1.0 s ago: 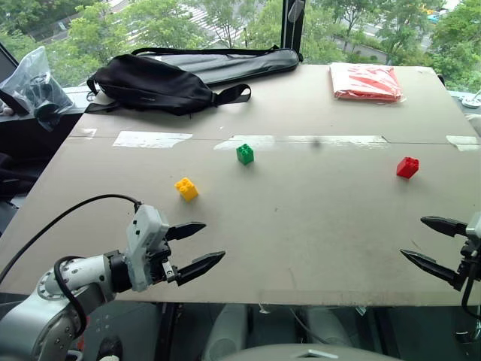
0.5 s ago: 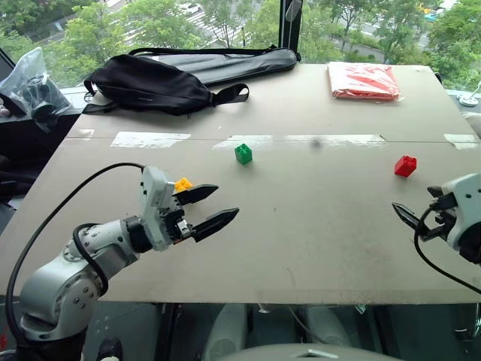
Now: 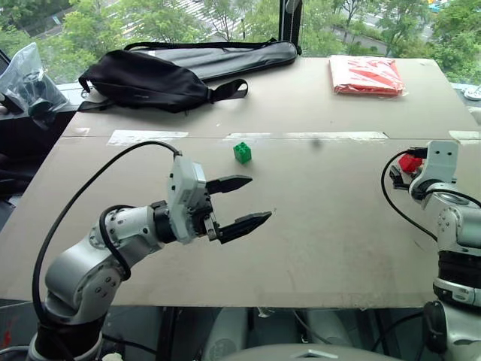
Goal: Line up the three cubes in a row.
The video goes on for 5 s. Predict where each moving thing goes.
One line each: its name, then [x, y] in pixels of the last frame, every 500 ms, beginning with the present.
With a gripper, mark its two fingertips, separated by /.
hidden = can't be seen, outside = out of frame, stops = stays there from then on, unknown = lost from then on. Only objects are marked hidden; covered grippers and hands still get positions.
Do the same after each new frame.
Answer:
red toy block: [410, 163] [407, 159] [406, 158] [406, 158] [330, 174] [320, 200] stops
yellow toy block: hidden hidden hidden hidden [178, 191] [183, 189] [183, 189] [183, 189] [191, 186] stops
left gripper: [253, 179]/[272, 213] [252, 180]/[273, 215] [256, 180]/[279, 217] [252, 181]/[274, 218] [228, 214]/[248, 251] [218, 219]/[236, 260] [221, 218]/[238, 263] [219, 208]/[235, 249] [207, 169]/[235, 180] [225, 143]/[246, 154] [237, 144]/[253, 159]
right gripper: [422, 165]/[392, 167] [423, 159]/[393, 159] [421, 154]/[390, 153] [414, 154]/[399, 156] [334, 162]/[322, 179] [319, 188]/[314, 208] [316, 189]/[313, 207] [313, 187]/[313, 220] [358, 180]/[346, 219] [380, 176]/[354, 209] [387, 170]/[359, 206]

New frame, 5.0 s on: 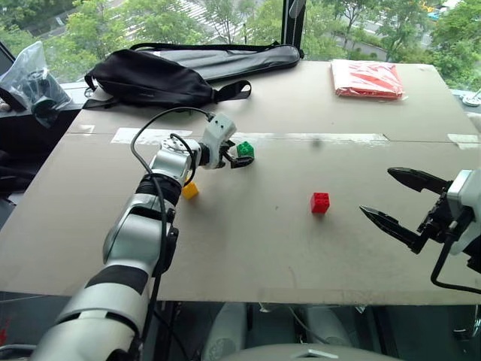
green toy block: [247, 152] [250, 150] [275, 200] [272, 201] [278, 201] stops
yellow toy block: [187, 187] [187, 187] hidden hidden [187, 187] hidden [187, 187] [187, 187] [186, 187] [225, 194] [226, 200]
left gripper: [237, 144]/[253, 159] [251, 149]/[256, 158] [274, 196]/[278, 209] [271, 195]/[275, 209] [275, 193]/[279, 215] [232, 169]/[243, 196] [168, 179]/[192, 195] [177, 179]/[198, 194] [185, 187]/[196, 196] [225, 190]/[231, 204] [219, 193]/[226, 212]
right gripper: [387, 170]/[359, 206] [386, 178]/[357, 214] [381, 201]/[359, 243] [391, 204]/[370, 247] [391, 205]/[369, 248] [378, 199]/[358, 243] [360, 199]/[346, 245] [364, 199]/[348, 244] [368, 200]/[352, 243] [375, 202]/[358, 249] [377, 204]/[360, 250]

